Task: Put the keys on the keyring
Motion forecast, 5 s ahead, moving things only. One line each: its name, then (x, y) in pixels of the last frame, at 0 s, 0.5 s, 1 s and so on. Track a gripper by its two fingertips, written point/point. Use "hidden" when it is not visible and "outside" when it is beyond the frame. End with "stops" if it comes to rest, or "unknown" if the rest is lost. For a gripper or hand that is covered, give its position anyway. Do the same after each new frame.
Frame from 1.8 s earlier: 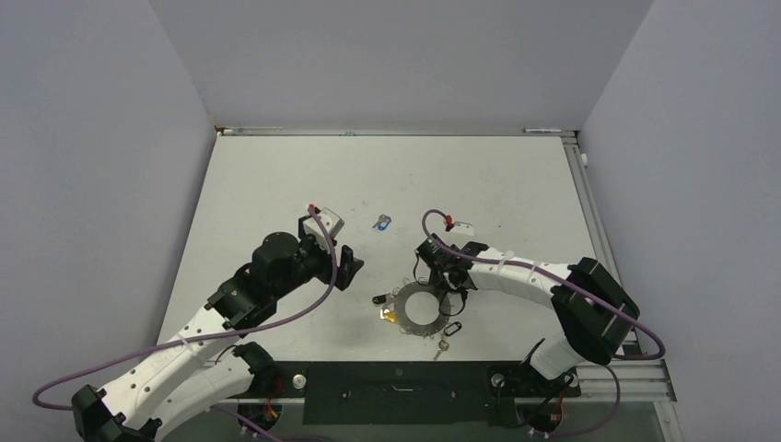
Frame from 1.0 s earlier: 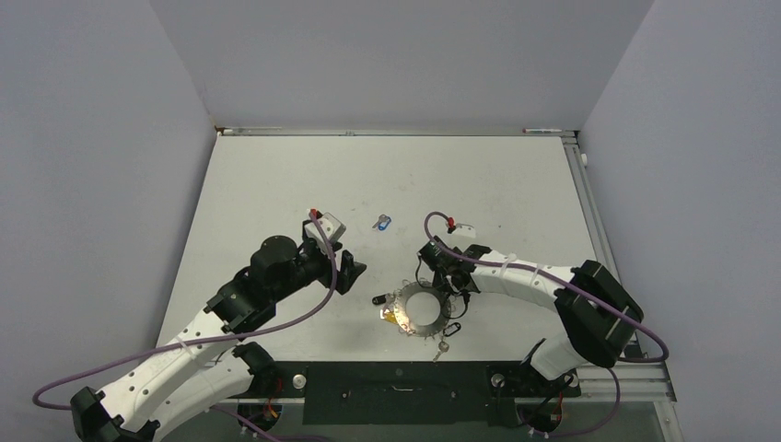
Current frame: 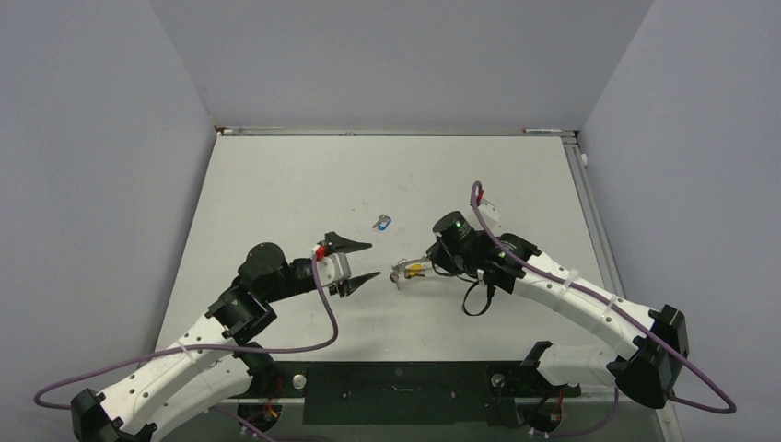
large metal keyring disc with tags: (415, 267) (423, 274) (423, 267) (420, 262) (420, 266) (419, 264) (414, 264) (408, 269) (387, 264) (397, 301) (385, 282)
robot's left gripper: (373, 249)/(380, 270) (392, 254)/(395, 269) (413, 249)/(414, 259) (420, 250)/(421, 257) (422, 249)/(422, 252) (421, 246)/(421, 246) (417, 245)/(417, 245) (410, 255)/(410, 255) (390, 239)/(390, 239) (385, 277)/(385, 277) (386, 268)/(386, 268)
robot's right gripper: (430, 252)/(430, 253) (431, 252)/(432, 252) (430, 248)/(430, 249) (426, 246)/(427, 246) (425, 246)/(425, 246) (424, 244)/(424, 244) (418, 222)/(429, 250) (446, 205)/(460, 223) (451, 208)/(470, 219) (430, 220)/(447, 214) (416, 240)/(431, 224)

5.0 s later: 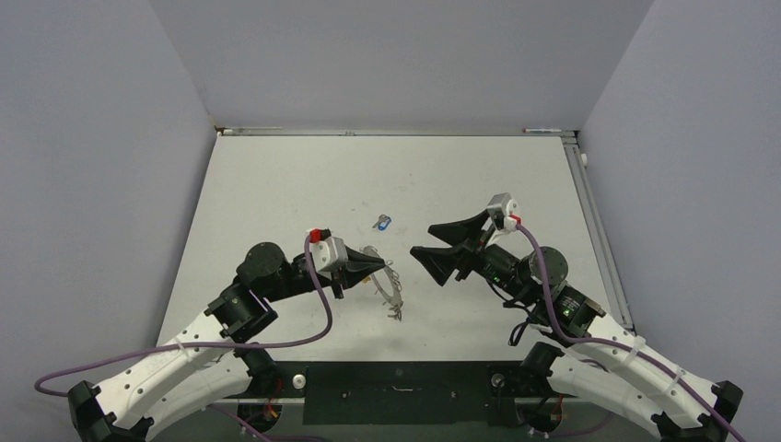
large metal keyring disc with tags: (383, 280) (388, 277) (386, 281) (376, 277) (378, 277) (381, 280) (389, 281) (393, 289) stops
robot's left gripper: (385, 263)/(385, 263) (379, 257)/(379, 257) (379, 258)/(379, 258) (379, 258)/(379, 258) (379, 256)/(379, 256) (376, 252)/(380, 259) (373, 258)/(377, 276) (383, 267)/(384, 278) stops
robot's right gripper: (413, 247)/(428, 229) (395, 264)/(402, 246) (385, 267)/(390, 248) (380, 261)/(381, 257) (380, 262)/(380, 261) (382, 264)/(382, 264) (388, 265)/(388, 265) (394, 275)/(394, 274) stops

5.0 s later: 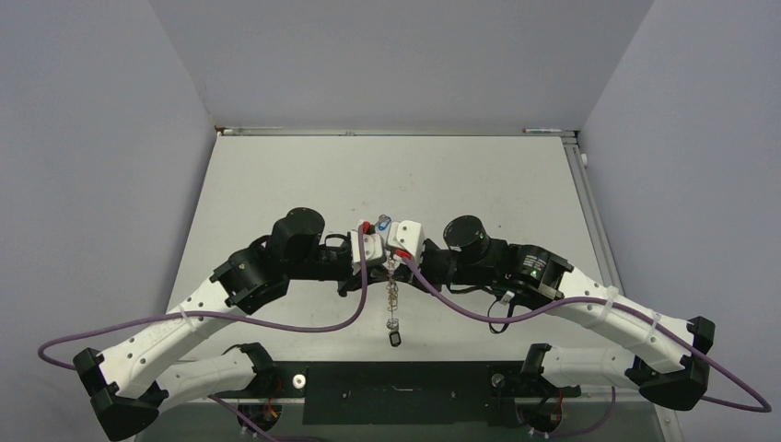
large metal keyring disc with tags: (393, 293) (392, 292) (394, 285) (349, 261) (326, 253) stops
robot's left gripper: (389, 276)/(390, 277) (389, 281)/(389, 281) (386, 270)/(386, 270) (345, 252)/(345, 252) (318, 240)/(318, 240) stops
robot's right gripper: (394, 277)/(394, 276) (392, 276)/(398, 258) (416, 250)/(428, 229) (398, 206)/(421, 201) (392, 205)/(409, 209) (390, 215)/(400, 223) (386, 217)/(392, 225) (387, 216)/(390, 221) (399, 197)/(403, 203) (374, 201)/(381, 202) (383, 218)/(388, 216)

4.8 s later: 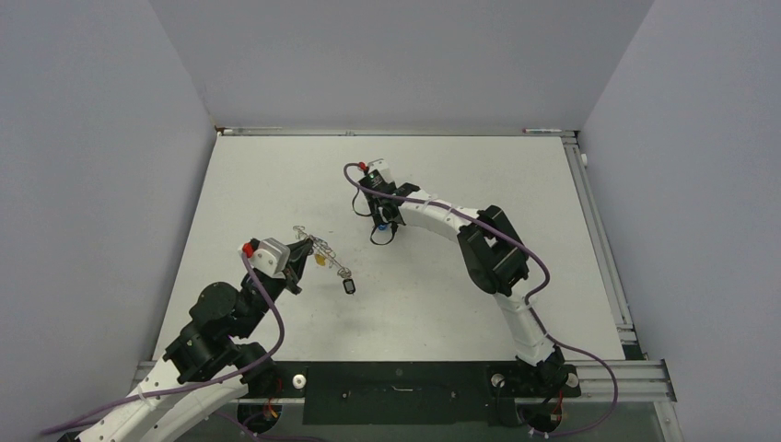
large metal keyring disc with tags: (323, 252) (324, 252) (324, 253) (326, 254) (328, 256) (332, 259) (336, 260) (338, 259) (341, 260) (348, 266) (356, 274)
key with blue tag: (382, 222) (382, 221) (382, 220) (384, 223) (386, 229) (389, 235) (382, 247) (386, 248) (392, 252) (388, 258) (379, 262)
robot's left gripper: (312, 241)/(312, 241) (312, 241)/(312, 241) (313, 241)/(313, 241) (313, 241)/(313, 241) (316, 243)/(316, 243) (322, 248)/(322, 248) (326, 249)/(326, 249) (330, 247)/(330, 247) (330, 246)/(330, 246) (337, 252)/(337, 252) (350, 262)/(350, 262)
robot's right gripper: (382, 216)/(389, 214) (385, 219)/(388, 217) (384, 216)/(387, 214) (385, 212)/(385, 212) (384, 216)/(384, 216) (385, 226)/(385, 226) (383, 235)/(384, 235) (379, 242)/(379, 241) (391, 239)/(392, 239) (387, 246)/(388, 245) (378, 249)/(378, 249)

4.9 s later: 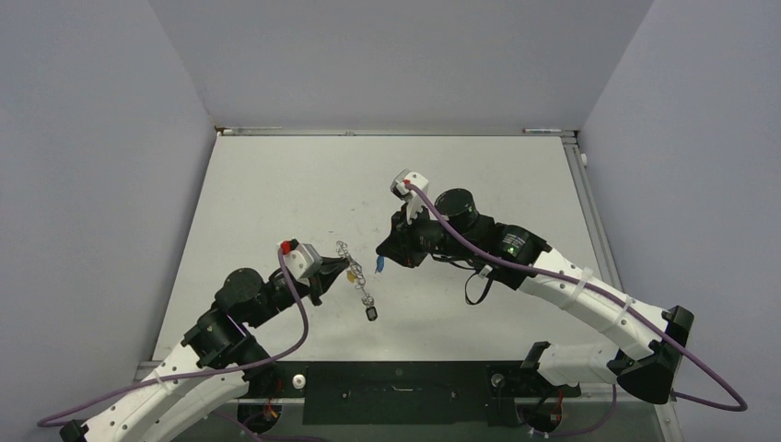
large metal keyring disc with tags: (355, 274) (360, 275) (365, 277) (368, 279) (369, 280) (369, 279) (368, 278) (366, 278) (366, 278) (371, 292) (372, 292)
key with blue tag: (379, 261) (376, 265) (372, 268) (369, 270) (367, 270) (368, 269) (369, 269) (368, 268) (367, 267) (371, 279) (369, 279)
robot's left gripper: (349, 261)/(349, 261) (358, 266)/(358, 266) (361, 265)/(361, 265) (362, 266)/(362, 266) (363, 267)/(363, 267) (363, 267)/(363, 267) (362, 266)/(362, 266) (361, 266)/(361, 266) (360, 267)/(360, 267) (361, 279)/(361, 279) (361, 279)/(361, 279)
robot's right gripper: (378, 249)/(378, 249) (375, 251)/(375, 250) (368, 258)/(368, 258) (362, 262)/(362, 262) (360, 261)/(360, 261) (360, 259)/(360, 258) (363, 257)/(363, 257) (362, 258)/(368, 250) (371, 263)/(377, 249) (368, 275)/(369, 263) (361, 280)/(361, 271)

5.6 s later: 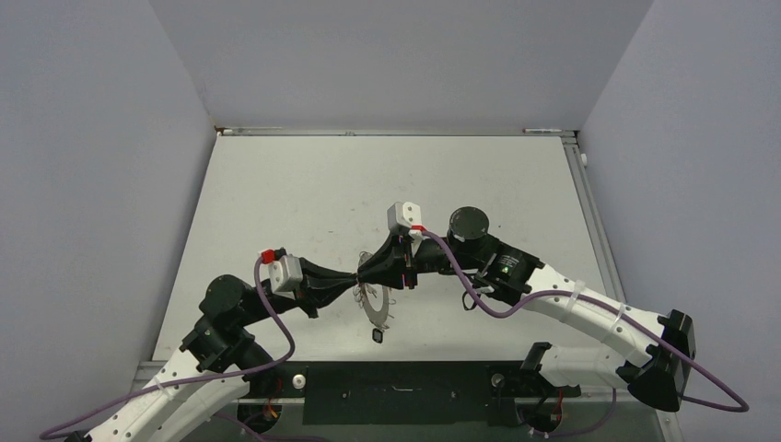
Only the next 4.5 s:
large metal keyring disc with tags: (373, 293) (367, 291) (363, 289) (362, 294) (358, 291) (357, 286) (361, 294) (357, 292) stops
key with blue tag: (367, 278) (365, 279) (365, 281) (366, 280) (361, 280) (360, 276) (361, 272) (360, 265) (359, 260) (359, 274)
robot's left gripper: (360, 278)/(360, 278) (358, 274)/(360, 278) (357, 272)/(359, 278) (362, 272)/(362, 272) (354, 270)/(354, 270) stops
robot's right gripper: (357, 277)/(357, 274) (358, 274)/(358, 273) (361, 274)/(361, 274) (363, 274)/(363, 273) (361, 273)/(363, 259) (363, 268)/(364, 258) (359, 268)/(359, 265) (358, 270)/(358, 270) (358, 286)/(359, 276) (364, 278)/(365, 259)

